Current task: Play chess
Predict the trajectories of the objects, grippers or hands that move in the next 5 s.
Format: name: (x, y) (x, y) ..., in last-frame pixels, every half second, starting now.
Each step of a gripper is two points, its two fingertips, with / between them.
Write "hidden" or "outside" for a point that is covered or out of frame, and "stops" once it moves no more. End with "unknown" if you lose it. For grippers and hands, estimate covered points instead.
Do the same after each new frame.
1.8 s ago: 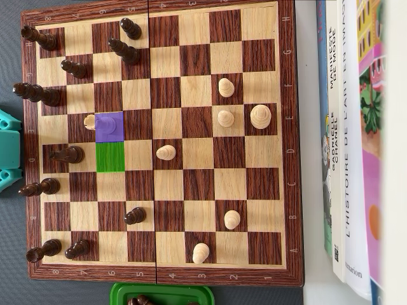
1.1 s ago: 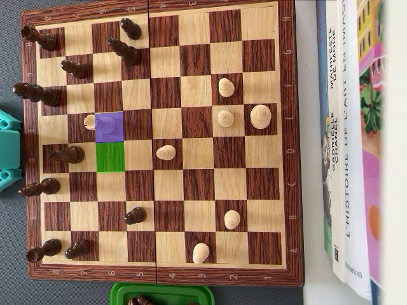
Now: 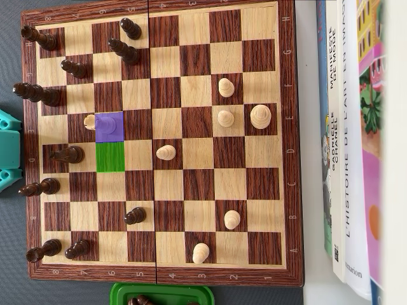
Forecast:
gripper: outside outside outside outside outside outside outside (70, 132)/(70, 174) (58, 127)/(60, 157) (67, 111)/(69, 137) (76, 103)/(77, 127)

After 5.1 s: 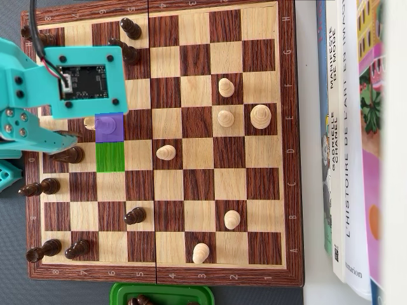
gripper: (76, 102)/(77, 127) (87, 103)/(88, 132) (91, 105)/(91, 134) (96, 108)/(96, 135) (97, 110)/(97, 137) (101, 111)/(101, 137) (101, 111)/(101, 129) (101, 113)/(101, 131) (101, 113)/(100, 122) stops

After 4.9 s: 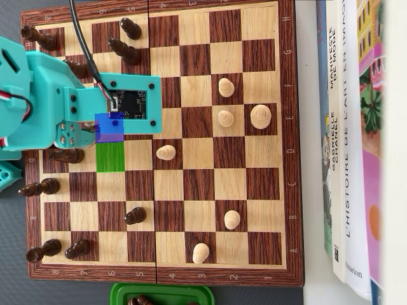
white rook: (100, 122) hidden hidden hidden hidden hidden hidden (99, 152) hidden (99, 152) (99, 152)
gripper: (100, 113)/(100, 121) (93, 124)/(93, 133) (94, 143)/(94, 152) (97, 146)/(97, 155) (99, 146)/(99, 155) (102, 146)/(102, 154) (103, 146)/(102, 161) (104, 141)/(103, 162) (98, 138)/(98, 161) (94, 138)/(94, 163) (104, 138)/(104, 165)

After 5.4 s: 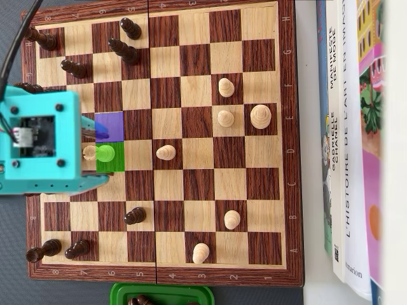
gripper: (115, 138)/(115, 165) (130, 137)/(130, 166) (121, 133)/(120, 167) (122, 124)/(122, 161) (102, 119)/(101, 162) (46, 109)/(45, 160) outside outside outside outside outside

